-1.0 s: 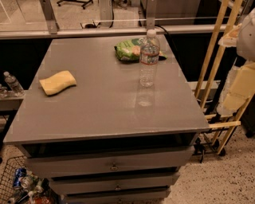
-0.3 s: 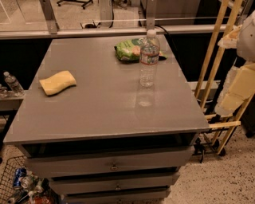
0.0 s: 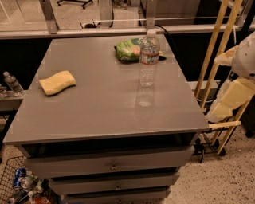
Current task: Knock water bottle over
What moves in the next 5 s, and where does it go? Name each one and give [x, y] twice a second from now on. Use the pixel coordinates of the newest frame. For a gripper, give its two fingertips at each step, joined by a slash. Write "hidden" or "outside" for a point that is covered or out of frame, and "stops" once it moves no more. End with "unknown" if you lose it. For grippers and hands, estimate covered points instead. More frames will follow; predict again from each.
robot gripper: [210, 119]/[216, 60] [186, 116]/[198, 69] [180, 109]/[197, 65] [175, 103]/[195, 62] [167, 91]/[190, 55] [159, 80]/[185, 48] [150, 73]/[175, 42] [141, 69]/[163, 41] [137, 61]/[151, 44] [138, 59]/[148, 42] [138, 63]/[141, 43]

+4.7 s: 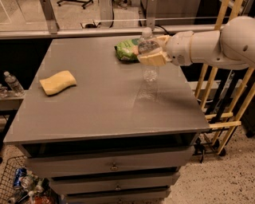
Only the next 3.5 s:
clear plastic water bottle: [149, 56] [146, 58] [143, 68] [141, 81] [141, 84] [141, 84] [139, 83] [137, 82]
robot gripper: [139, 58]/[147, 41] [138, 65]/[139, 44] [139, 78]/[131, 58] [139, 93]/[126, 76] [140, 97]/[126, 80] [142, 99]/[125, 80] [149, 101]/[121, 76] [156, 103]/[117, 73]

